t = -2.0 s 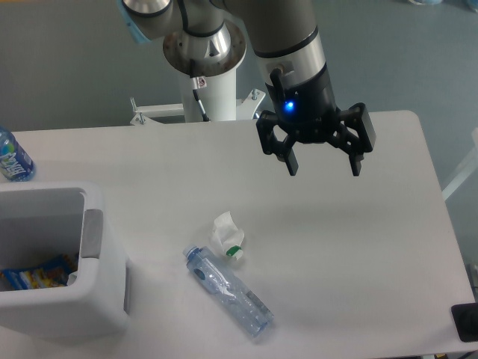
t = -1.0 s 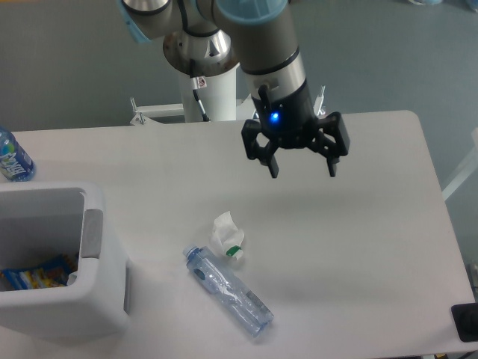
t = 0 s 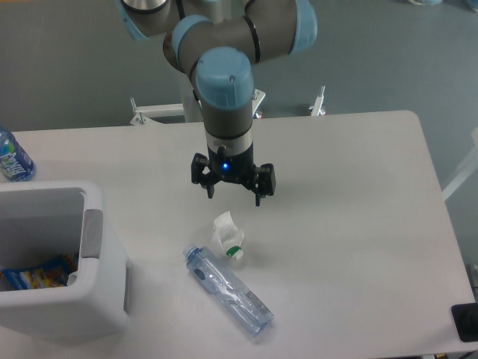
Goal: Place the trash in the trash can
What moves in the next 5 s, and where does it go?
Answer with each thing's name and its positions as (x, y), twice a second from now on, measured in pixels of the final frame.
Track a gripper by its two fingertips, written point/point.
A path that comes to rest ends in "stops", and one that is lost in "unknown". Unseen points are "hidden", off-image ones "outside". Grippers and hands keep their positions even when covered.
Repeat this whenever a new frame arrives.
crumpled white and green wrapper: (228, 236) (228, 236) (228, 236) (230, 239) (236, 235) (244, 233) (260, 235) (254, 212) (142, 214) (79, 230) (55, 259)
gripper: (257, 201)/(214, 194) (243, 225)/(203, 217) (239, 237)/(200, 228) (230, 239)/(213, 235) (221, 232)/(221, 232) (233, 217)/(233, 217) (241, 221)/(241, 221) (237, 194)/(237, 194) (137, 183)/(137, 183) (25, 197)/(25, 197) (22, 208)/outside

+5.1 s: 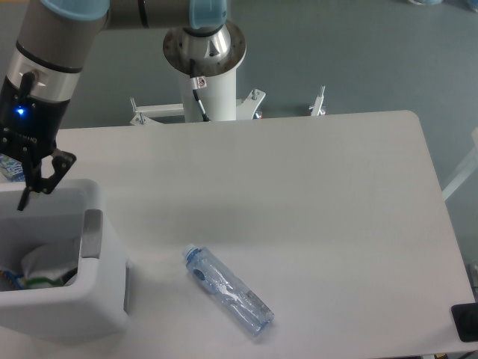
clear plastic bottle: (229, 292) (229, 292) (229, 292) (229, 292) (229, 292) (229, 292) (229, 292) (229, 292) (233, 283) stops
gripper: (25, 205)/outside (159, 225)/(97, 221) (279, 233)/(230, 248) (296, 275)/(254, 292) (289, 298)/(251, 316) (286, 308)/(248, 327) (280, 311)/(243, 330) (280, 314)/(245, 332) (274, 317)/(249, 329) stops

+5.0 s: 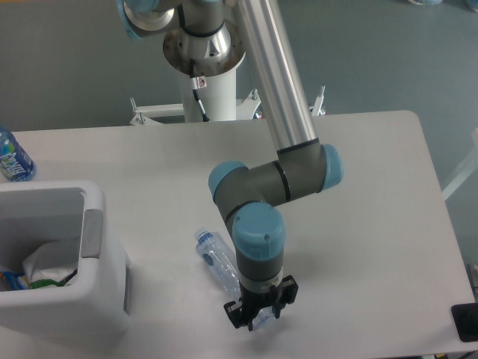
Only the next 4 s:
clear plastic bottle: (235, 280) (255, 261) (257, 236) (188, 232) (115, 239) (67, 254) (19, 268) (48, 244) (48, 244)
gripper: (275, 315)/(250, 326) (305, 299)/(277, 311) (336, 263)/(302, 273) (234, 266)/(188, 271) (144, 281)/(92, 280) (72, 299)/(20, 294) (50, 317)/(0, 310) (60, 308)/outside (148, 284)/(69, 279)

